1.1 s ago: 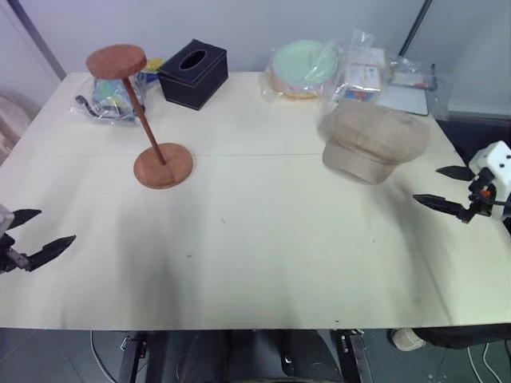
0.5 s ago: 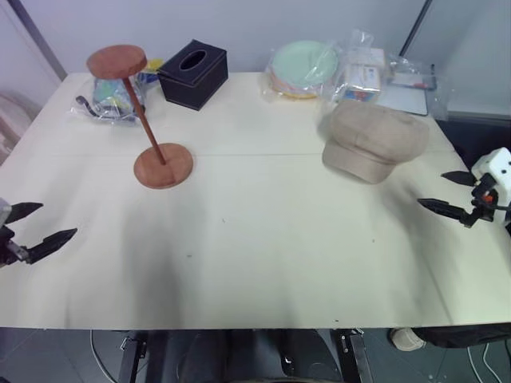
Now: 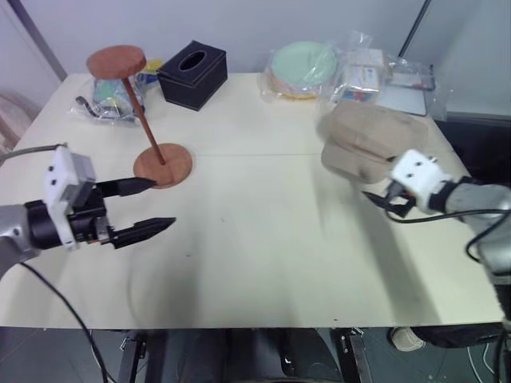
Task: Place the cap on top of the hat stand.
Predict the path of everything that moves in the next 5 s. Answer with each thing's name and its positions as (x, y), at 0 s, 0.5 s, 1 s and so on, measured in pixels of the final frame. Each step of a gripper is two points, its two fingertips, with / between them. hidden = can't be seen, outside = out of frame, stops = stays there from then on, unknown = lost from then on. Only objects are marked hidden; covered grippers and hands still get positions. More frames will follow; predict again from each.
beige cap: (374, 140) (374, 140) (374, 142) hidden hidden (90, 72) (109, 99) (115, 96) (113, 95) stops
left gripper: (157, 183)/(176, 219) (187, 173)/(204, 210) (193, 166)/(210, 204) (99, 115)/(131, 167) (4, 64)/(53, 130) outside (54, 121)/(76, 167) (145, 129)/(159, 168) (157, 122)/(154, 141) (149, 127)/(148, 137) (127, 130)/(125, 142)
right gripper: (386, 160)/(361, 191) (363, 154)/(343, 184) (337, 153)/(331, 165) (216, 76)/(214, 83) (94, 0)/(97, 2) (107, 91)/(112, 111) (157, 126)/(160, 165) (256, 132)/(252, 174) (311, 82)/(307, 117) (330, 58)/(327, 92) (330, 69)/(325, 105)

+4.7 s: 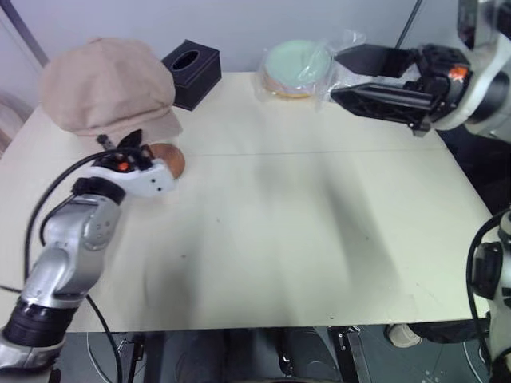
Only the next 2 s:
beige cap: (109, 93) (112, 93) (117, 100) (130, 94) (130, 95)
left gripper: (142, 129)/(142, 139) (116, 130)/(114, 144) (107, 142)/(102, 159) (96, 138)/(111, 166) (31, 155)/(73, 173)
right gripper: (333, 58)/(330, 94) (327, 76)/(322, 113) (323, 91)/(318, 128) (320, 95)/(314, 131) (317, 97)/(311, 132)

